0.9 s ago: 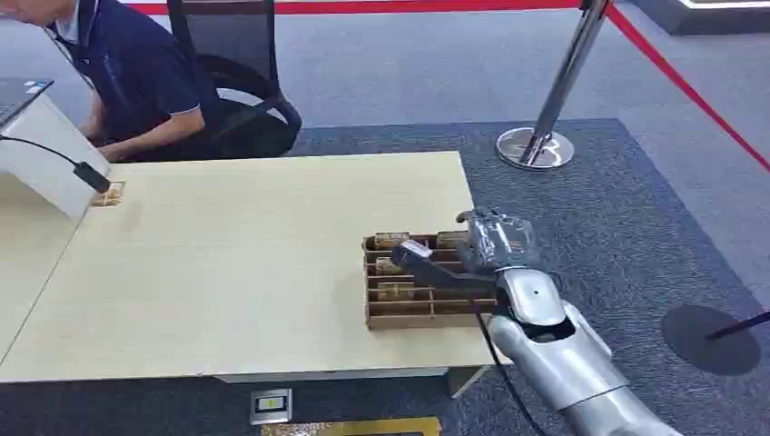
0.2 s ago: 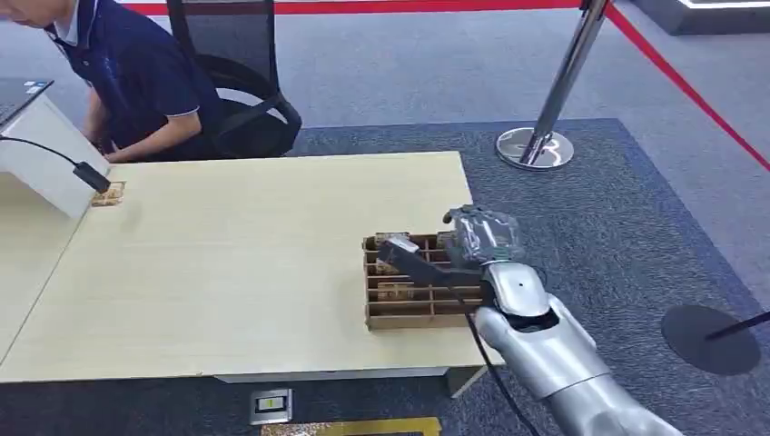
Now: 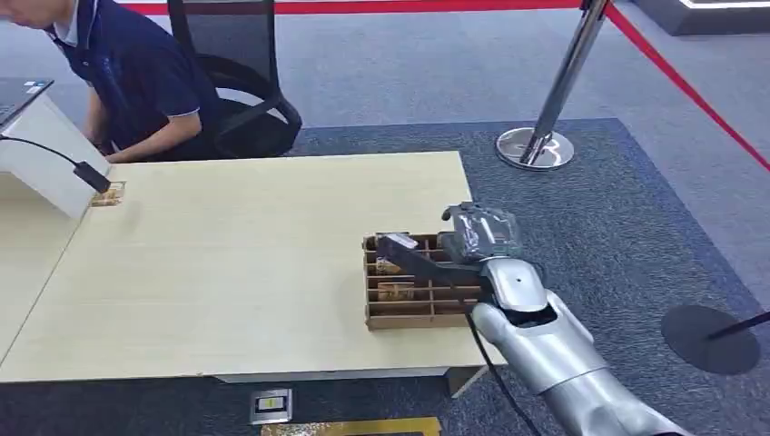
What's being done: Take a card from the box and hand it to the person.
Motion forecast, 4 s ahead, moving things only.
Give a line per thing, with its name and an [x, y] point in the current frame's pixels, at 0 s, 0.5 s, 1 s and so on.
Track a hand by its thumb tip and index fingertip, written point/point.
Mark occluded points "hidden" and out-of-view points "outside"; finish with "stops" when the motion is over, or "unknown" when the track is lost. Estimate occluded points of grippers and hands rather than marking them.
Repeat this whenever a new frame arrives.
small gold-brown card: [454, 240] [454, 240] [456, 233] [454, 228] [385, 219] [306, 210] [248, 223] [231, 242] [225, 248]
robot hand: [440, 240]/[444, 218] [448, 242]/[448, 221] [450, 237]/[450, 226] [447, 231]/[448, 222] [380, 222]/[379, 213] [302, 213]/[300, 203] [245, 225]/[241, 214] [229, 244]/[224, 233] [224, 250]/[219, 239]
human hand on the right: [97, 157]/[89, 166] [97, 157]/[89, 166] [96, 156]/[88, 165] [95, 153]/[87, 163] [97, 136]/[89, 147] [99, 117]/[91, 130] [199, 119]/[214, 142] [196, 225]/[222, 235] [208, 258]/[227, 256]

